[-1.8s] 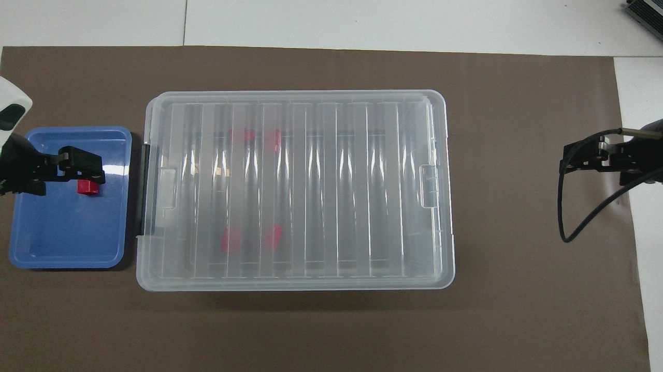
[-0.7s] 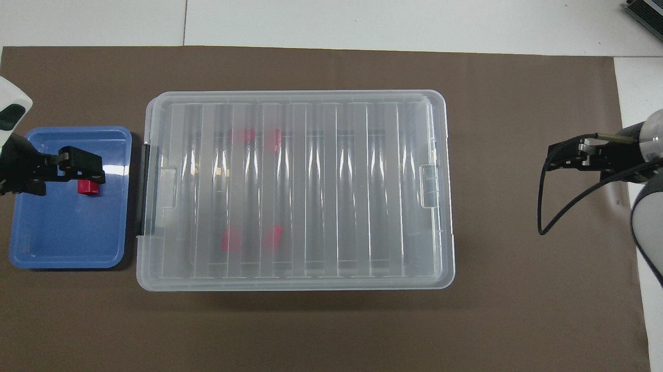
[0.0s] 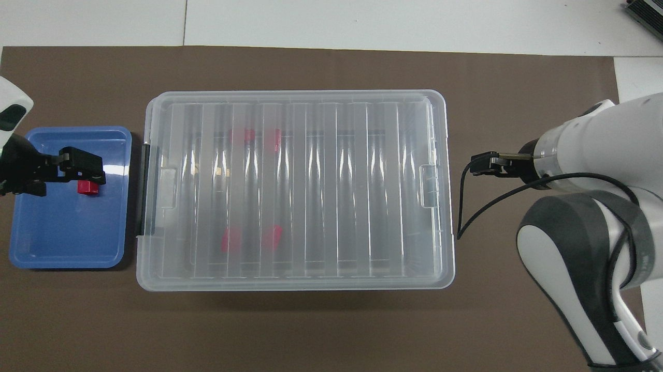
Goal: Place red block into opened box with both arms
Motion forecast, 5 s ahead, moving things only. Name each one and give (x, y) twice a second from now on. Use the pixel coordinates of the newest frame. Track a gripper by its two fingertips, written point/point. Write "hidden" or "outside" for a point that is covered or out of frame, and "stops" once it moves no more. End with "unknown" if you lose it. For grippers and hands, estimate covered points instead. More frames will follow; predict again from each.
clear plastic lid: (296, 190) (296, 190) (296, 190) (298, 190) (315, 190) (353, 190) (382, 190) (403, 190) (413, 190) (419, 190) (422, 190)
robot's left gripper: (99, 177)/(43, 189) (86, 173)/(30, 186) (55, 169)/(3, 177) (59, 178)/(9, 181) (61, 186)/(14, 179) (80, 179)/(38, 178) (90, 173)/(49, 178) (110, 170)/(73, 174) (105, 175)/(67, 173) (91, 181)/(53, 178) (91, 180)/(63, 178)
robot's right gripper: (522, 175)/(475, 169) (489, 177)/(444, 173) (477, 187)/(434, 184) (478, 189)/(436, 186) (499, 188)/(457, 185) (541, 191)/(499, 187) (574, 191)/(532, 187) (591, 192)/(548, 188) (594, 192)/(552, 187) (601, 194)/(558, 188) (609, 188)/(565, 181)

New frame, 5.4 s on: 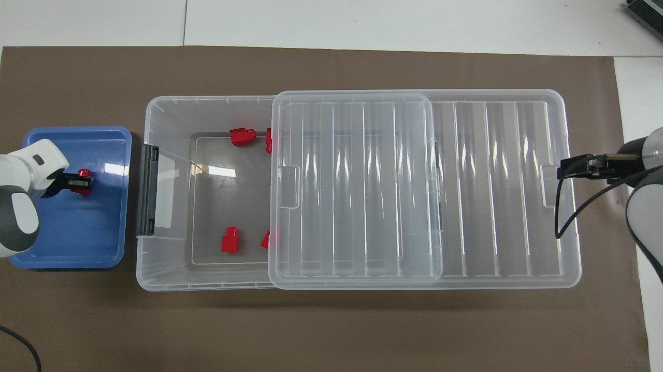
red block: (82, 182) (48, 170) (124, 163) (191, 161) (209, 170) (222, 184) (232, 185) stops
robot's left gripper: (89, 180)/(75, 178) (58, 168)/(42, 167) (134, 154)/(117, 158) (202, 144)/(187, 153) (212, 158)/(199, 165) (227, 176)/(214, 180) (235, 178)/(222, 181) (238, 178)/(215, 184) (241, 178)/(205, 186) (230, 179)/(191, 188) (204, 173)/(158, 182)
robot's right gripper: (607, 176)/(560, 172) (605, 167)/(552, 164) (626, 156)/(568, 151) (627, 168)/(570, 163) (626, 173)/(569, 167) (629, 180)/(572, 174) (630, 183)/(573, 178) (629, 184)/(573, 178) (628, 184)/(571, 178) (622, 183)/(567, 177) (616, 175)/(581, 171)

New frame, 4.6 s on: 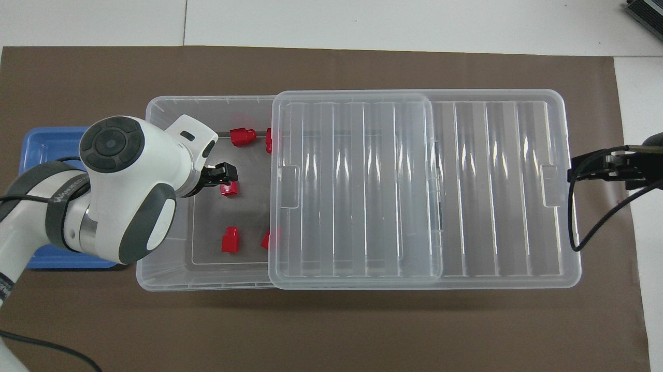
clear plastic lid: (422, 190) (422, 190) (422, 190) (422, 190) (422, 190) (422, 190) (387, 190) (344, 190) (322, 190) (306, 190) (300, 190)
robot's left gripper: (226, 178)/(185, 188) (181, 168)/(133, 175) (67, 175)/(13, 174) (70, 174)/(17, 172) (81, 179)/(27, 176) (107, 179)/(57, 175) (121, 174)/(69, 170) (111, 172)/(57, 171) (115, 174)/(60, 172) (104, 172)/(50, 173) (97, 172)/(42, 173)
robot's right gripper: (625, 182)/(570, 175) (615, 173)/(591, 170) (613, 170)/(613, 169) (603, 163)/(603, 163) (584, 167)/(584, 167) (567, 174)/(566, 174) (534, 179)/(534, 179) (495, 185)/(495, 185) (464, 192)/(464, 192) (454, 197)/(454, 197) (457, 196)/(456, 196)

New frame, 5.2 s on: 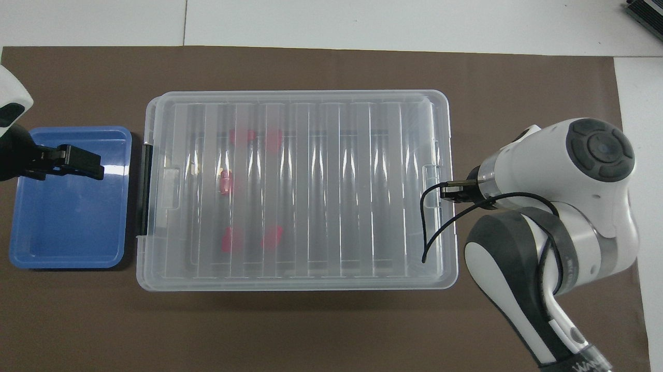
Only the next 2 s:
robot's right gripper: (467, 193)/(467, 193) (527, 182)/(513, 179) (585, 174)/(534, 164) (622, 170)/(564, 159) (614, 182)/(556, 172)

